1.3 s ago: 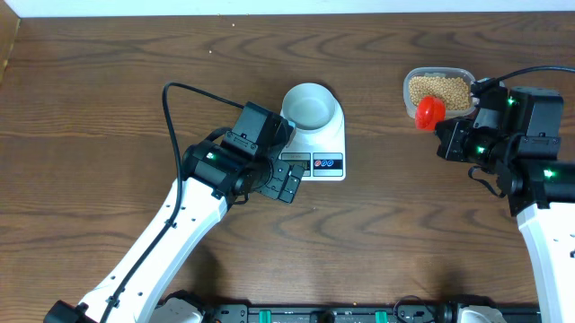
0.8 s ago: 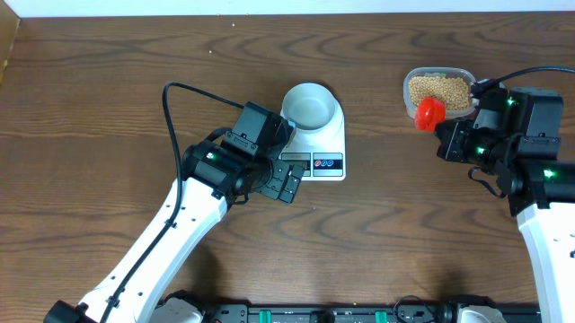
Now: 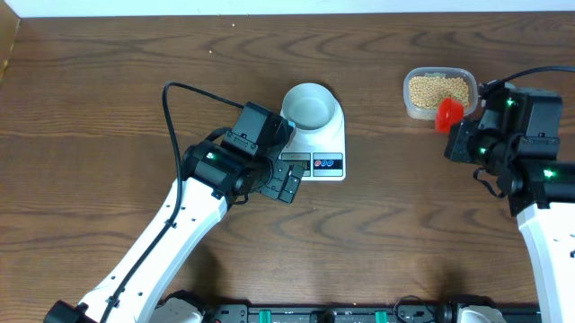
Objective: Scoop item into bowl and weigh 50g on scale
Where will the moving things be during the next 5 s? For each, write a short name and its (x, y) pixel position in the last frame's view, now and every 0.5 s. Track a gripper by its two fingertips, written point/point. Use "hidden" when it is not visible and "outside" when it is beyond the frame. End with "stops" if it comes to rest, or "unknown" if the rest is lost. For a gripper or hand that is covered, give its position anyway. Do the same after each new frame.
red measuring scoop: (450, 117) (455, 113) (460, 109) (464, 105) (463, 93) (462, 91) (461, 88) (456, 91) (449, 93) (441, 92) (440, 92)
robot's right gripper: (454, 129)/(454, 129) (447, 129)/(447, 129) (449, 127)/(449, 127) (468, 119)/(468, 119) (466, 104)/(466, 104) (465, 98)/(465, 98) (464, 98)/(464, 98) (462, 103)/(462, 103) (448, 107)/(448, 107) (437, 105)/(437, 105) (435, 105)/(435, 105)

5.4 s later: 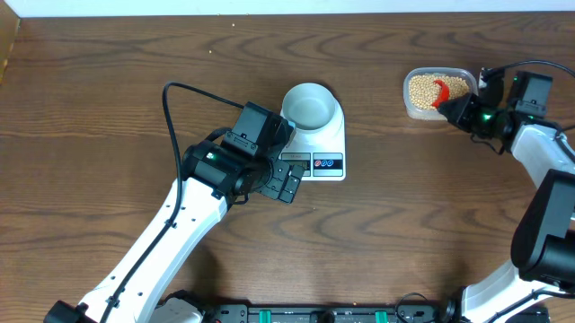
red measuring scoop: (440, 93) (441, 94) (443, 94) (454, 87) (460, 80) (426, 76) (374, 67) (336, 77) (325, 84) (321, 89) (317, 85)
robot's right gripper: (442, 106)/(442, 106) (443, 108)/(443, 108) (448, 107)/(448, 107) (479, 106)/(479, 106) (477, 96)/(477, 96) (443, 91)/(443, 91) (390, 80)/(390, 80) (355, 88)/(355, 88) (344, 93)/(344, 93) (341, 99)/(341, 99) (338, 94)/(338, 94)

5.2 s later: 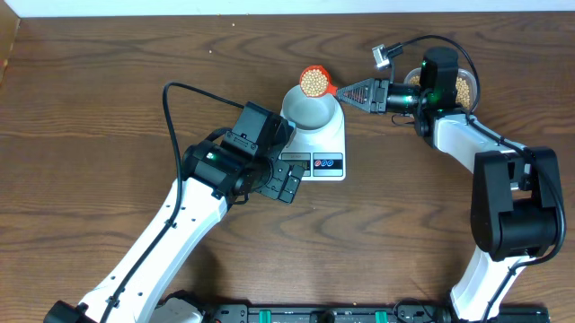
red measuring scoop: (317, 83) (310, 90) (313, 95) (319, 97) (321, 96) (318, 96) (319, 96) (320, 95) (321, 95) (316, 94) (315, 95)
robot's right gripper: (338, 93)/(338, 93) (331, 99)/(331, 99) (332, 105)/(332, 105) (336, 107)/(336, 107) (337, 104)/(337, 104) (330, 107)/(330, 107) (332, 106)/(332, 106) (332, 106)/(332, 106) (333, 105)/(333, 105) (329, 107)/(329, 107) (327, 105)/(327, 105)

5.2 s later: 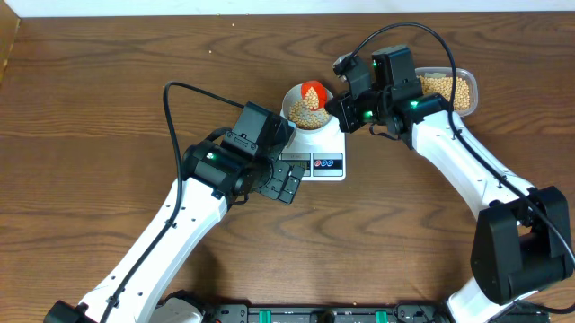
red measuring scoop: (315, 96) (316, 96) (317, 95) (317, 94) (316, 94) (316, 95) (316, 97) (315, 96) (313, 95) (324, 86) (363, 58)
robot's right gripper: (328, 107)/(328, 107) (329, 105)/(329, 105) (329, 105)/(329, 105) (330, 105)/(330, 105) (330, 105)/(330, 105) (330, 106)/(330, 106) (330, 107)/(330, 107) (329, 107)/(329, 107) (333, 104)/(333, 104) (325, 102)/(325, 102) (381, 75)/(381, 75)

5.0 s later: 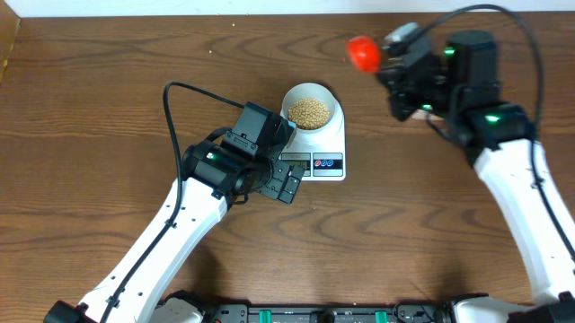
red measuring scoop: (366, 56) (425, 66) (436, 74) (447, 78) (461, 74) (456, 83) (461, 87) (461, 90) (443, 91) (432, 93) (438, 84)
robot's right gripper: (388, 75)/(388, 75) (446, 86)/(446, 86) (443, 95)/(443, 95) (452, 86)/(452, 86) (465, 88)/(465, 88) (461, 96)/(461, 96) (463, 99)/(463, 99) (462, 101)/(462, 101) (443, 104)/(443, 104) (436, 103)/(436, 103) (471, 102)/(471, 102)

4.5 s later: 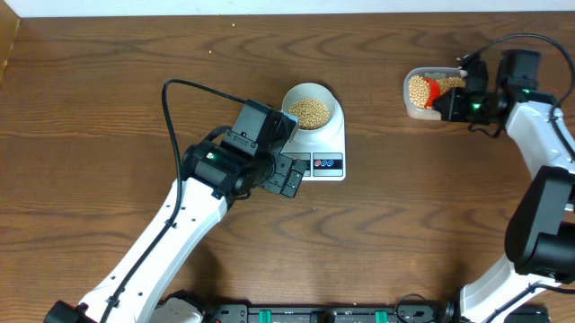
red measuring scoop: (432, 93) (438, 84) (444, 74) (435, 66) (373, 66) (329, 81) (317, 94) stops
robot's right gripper: (436, 103)/(436, 103) (471, 102)/(471, 102) (475, 95)/(475, 95) (448, 76)/(448, 76) (384, 79)/(384, 79) (341, 95)/(341, 95) (332, 103)/(332, 103) stops

